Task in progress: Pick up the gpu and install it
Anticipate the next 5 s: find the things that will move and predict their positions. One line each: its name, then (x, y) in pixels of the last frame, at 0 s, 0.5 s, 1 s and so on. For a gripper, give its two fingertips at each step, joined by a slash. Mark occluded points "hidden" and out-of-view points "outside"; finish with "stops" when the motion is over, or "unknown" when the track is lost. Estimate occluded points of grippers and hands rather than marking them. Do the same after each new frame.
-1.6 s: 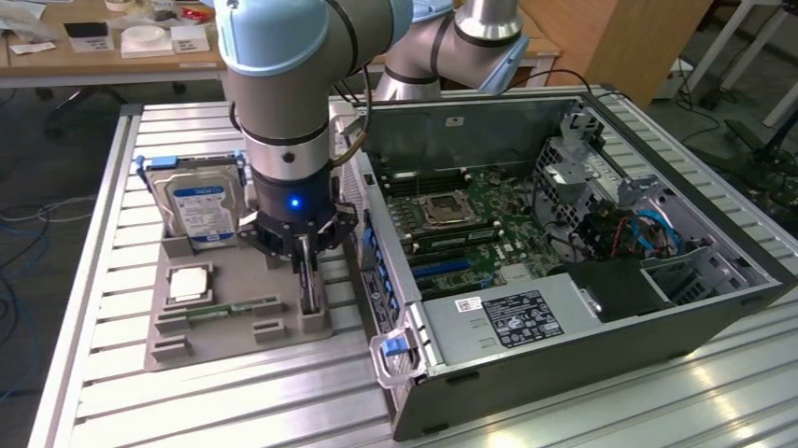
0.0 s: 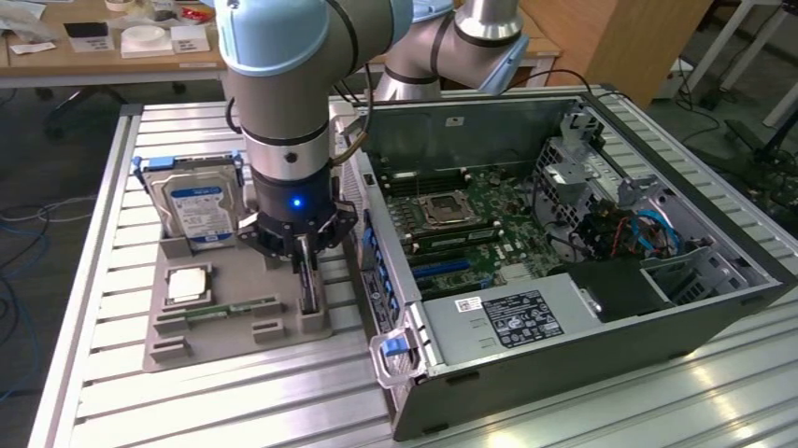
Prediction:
graphics card: (305, 270) (305, 265) (304, 261) (304, 256) (303, 251) (302, 243) (302, 237) (302, 234) (301, 230) (301, 226) (301, 221)
gripper: (311, 265)/(298, 268) (311, 265)/(298, 267) (311, 261)/(297, 263) (310, 253)/(296, 256) (310, 245)/(295, 247) (309, 236)/(294, 238) (308, 229)/(293, 231) (308, 226)/(293, 228) (308, 223)/(293, 225) (308, 220)/(292, 222) (307, 215)/(292, 217)

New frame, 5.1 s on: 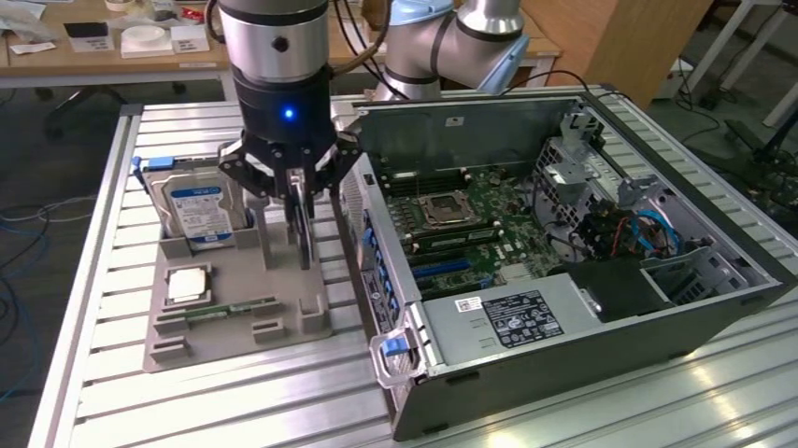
graphics card: (301, 220) (301, 216) (301, 212) (301, 208) (301, 207) (301, 206) stops
gripper: (307, 214)/(292, 216) (307, 209)/(291, 211) (306, 204)/(290, 206) (306, 202)/(290, 204) (306, 200)/(290, 202) stops

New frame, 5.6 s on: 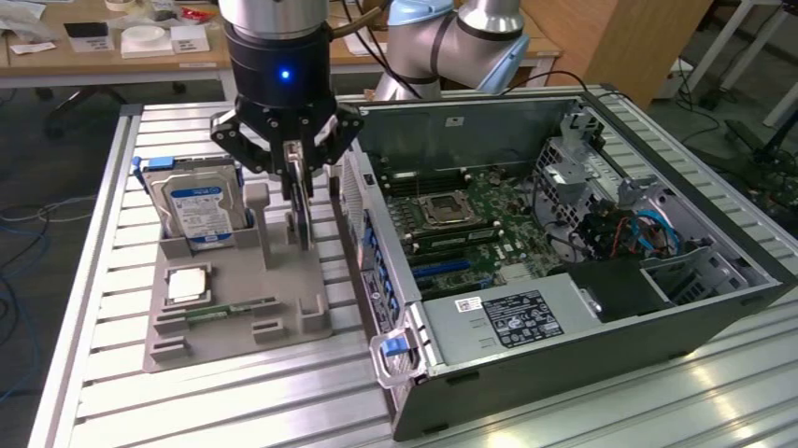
graphics card: (299, 198) (298, 195) (298, 192) (298, 191) (298, 190) (298, 190) (298, 189) (298, 186) (297, 184) (297, 180) (296, 174)
gripper: (305, 193)/(289, 195) (305, 190)/(289, 192) (305, 188)/(288, 190) (305, 185)/(288, 187) (305, 185)/(288, 187) (305, 185)/(288, 187) (305, 185)/(288, 187) (304, 179)/(287, 181) stops

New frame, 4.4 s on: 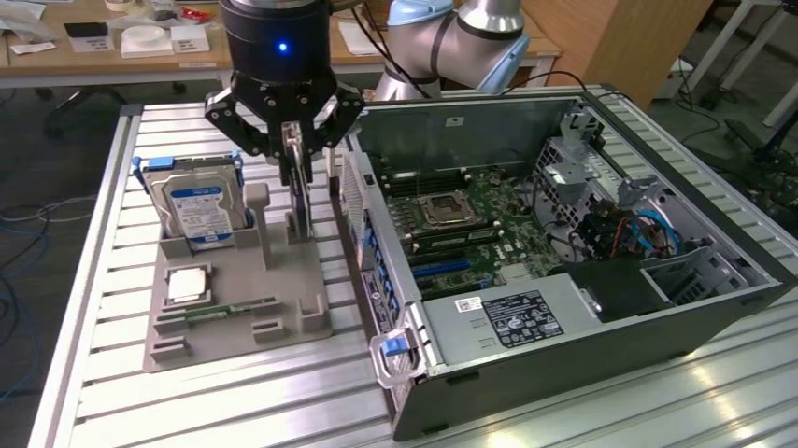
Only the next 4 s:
graphics card: (297, 182) (296, 175) (296, 169) (295, 162) (294, 156) stops
gripper: (304, 178)/(287, 180) (304, 174)/(287, 176) (303, 167)/(286, 168) (303, 159)/(285, 161) (302, 154)/(284, 156) stops

